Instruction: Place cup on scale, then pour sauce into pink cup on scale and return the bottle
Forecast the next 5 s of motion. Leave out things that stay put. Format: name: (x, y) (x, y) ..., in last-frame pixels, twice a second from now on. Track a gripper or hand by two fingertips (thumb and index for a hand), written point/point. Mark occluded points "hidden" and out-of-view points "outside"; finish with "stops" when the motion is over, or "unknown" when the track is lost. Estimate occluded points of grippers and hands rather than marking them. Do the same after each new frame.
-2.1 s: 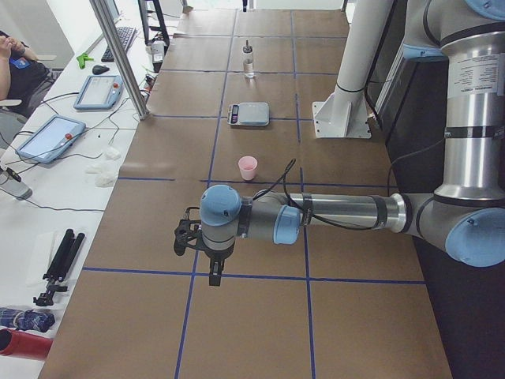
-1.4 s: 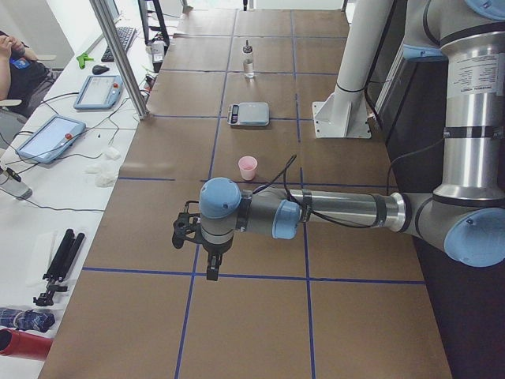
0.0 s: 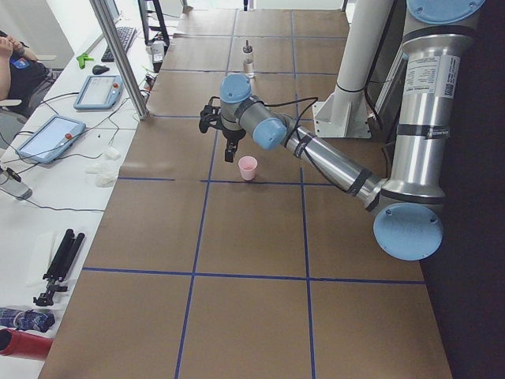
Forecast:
pink cup: (248, 168) (248, 168) (248, 168) (248, 168) (248, 168) (248, 168) (248, 168) (250, 158) (252, 148) (252, 134) (252, 119)
robot's left gripper: (230, 161)/(236, 139) (239, 160)/(241, 141) (247, 167)/(246, 149) (246, 176)/(245, 159) (249, 177)/(248, 161) (250, 180)/(250, 163) (252, 179)/(252, 167) (252, 173)/(252, 171) (256, 157)/(256, 156) (250, 122)/(250, 121) (251, 105)/(251, 104)

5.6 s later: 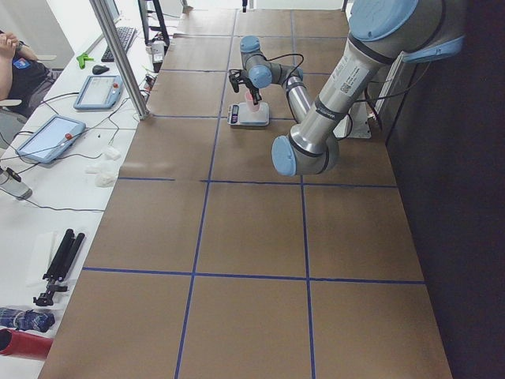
robot's left gripper: (257, 104)/(257, 104) (258, 107)/(258, 106) (258, 109)/(256, 104) (261, 105)/(256, 92) (255, 107)/(252, 92) (245, 122)/(246, 106) (234, 141)/(240, 125) (228, 160)/(238, 145) (223, 180)/(236, 165) (215, 209)/(232, 194) (205, 240)/(224, 223)
robot's right gripper: (246, 11)/(246, 5) (245, 11)/(245, 5) (245, 10)/(245, 5) (247, 10)/(247, 5) (260, 7)/(261, 2) (269, 19)/(270, 13) (272, 32)/(273, 26) (270, 44)/(269, 37) (270, 54)/(269, 46) (266, 58)/(265, 50) (263, 62)/(262, 53)

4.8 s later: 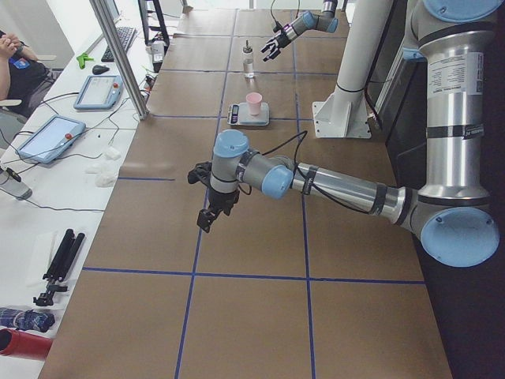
robot's left gripper: (206, 232)/(226, 217) (202, 246)/(222, 229) (201, 251)/(221, 234) (200, 254)/(219, 237) (198, 255)/(217, 237) (198, 254)/(217, 236) (198, 254)/(217, 236) (197, 253)/(217, 235) (197, 256)/(217, 238) (202, 265)/(220, 243) (206, 270)/(224, 247)
robot's right gripper: (265, 60)/(263, 51) (262, 65)/(260, 56) (257, 67)/(255, 58) (250, 67)/(249, 57) (247, 68)/(246, 58) (243, 68)/(243, 61) (238, 66)/(237, 59) (239, 63)/(237, 55) (239, 64)/(236, 54) (239, 65)/(235, 53) (240, 69)/(237, 57)

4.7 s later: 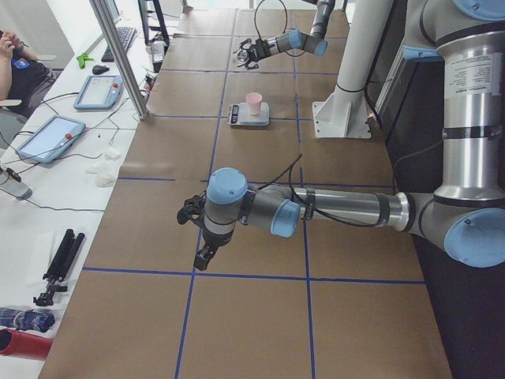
clear glass sauce bottle: (242, 56) (244, 61) (245, 65) (245, 68) (244, 69) (244, 69) (246, 70) stops
robot's right gripper: (238, 66)/(235, 54) (241, 70)/(238, 58) (240, 68)/(238, 56) (240, 68)/(237, 58) (239, 69)/(237, 60) (239, 69)/(237, 60) (240, 70)/(238, 60) (242, 71)/(240, 61) (243, 73)/(241, 62) (245, 77)/(242, 65) (245, 77)/(243, 66)

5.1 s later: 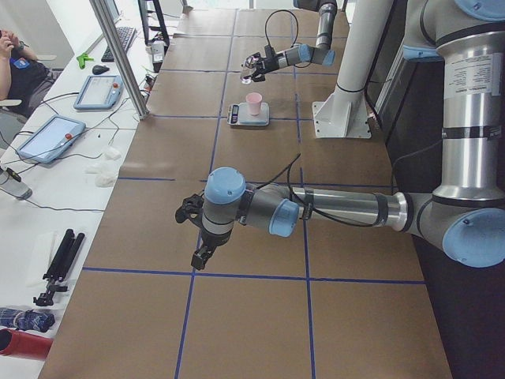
clear glass sauce bottle: (249, 70) (248, 64) (247, 58) stops
robot's right gripper: (245, 77)/(243, 66) (243, 70)/(242, 62) (243, 61)/(244, 55) (244, 58)/(245, 53) (244, 60)/(245, 54) stops

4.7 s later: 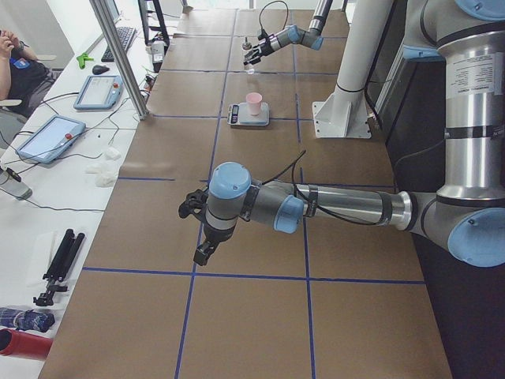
human hand on the left: (13, 46)/(10, 39) (13, 46)/(10, 39) (13, 46)/(10, 39) (12, 45)/(10, 39) (12, 45)/(10, 39) (12, 46)/(10, 39) (10, 51)/(12, 49) (8, 57)/(13, 59) (6, 62)/(14, 68) (5, 65)/(12, 71) (4, 67)/(11, 73)
human hand on the right: (9, 38)/(3, 32) (9, 38)/(3, 32) (9, 38)/(3, 32) (9, 38)/(2, 32) (9, 38)/(3, 32) (10, 38)/(3, 32) (12, 41)/(8, 35) (14, 44)/(13, 38) (16, 48)/(17, 41) (11, 56)/(8, 51) (7, 63)/(1, 61)
robot's right gripper: (245, 63)/(245, 56) (245, 63)/(245, 56) (246, 64)/(247, 54) (250, 67)/(250, 58) (257, 62)/(256, 53) (266, 58)/(264, 48) (269, 49)/(267, 40) (268, 41)/(265, 30) (262, 30)/(259, 20) (251, 17)/(247, 9) (249, 10)/(245, 2)

